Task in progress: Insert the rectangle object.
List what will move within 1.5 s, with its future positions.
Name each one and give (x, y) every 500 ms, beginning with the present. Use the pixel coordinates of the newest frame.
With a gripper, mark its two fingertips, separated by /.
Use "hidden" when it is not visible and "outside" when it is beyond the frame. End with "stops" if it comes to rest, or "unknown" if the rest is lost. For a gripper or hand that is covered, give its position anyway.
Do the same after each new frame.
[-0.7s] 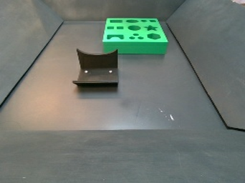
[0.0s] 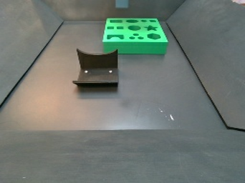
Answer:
blue rectangular block: (122, 2) (114, 8) (116, 10) (117, 11)
robot gripper: outside (106, 2)/(121, 2) (109, 5)/(123, 5) (110, 8)/(124, 8)

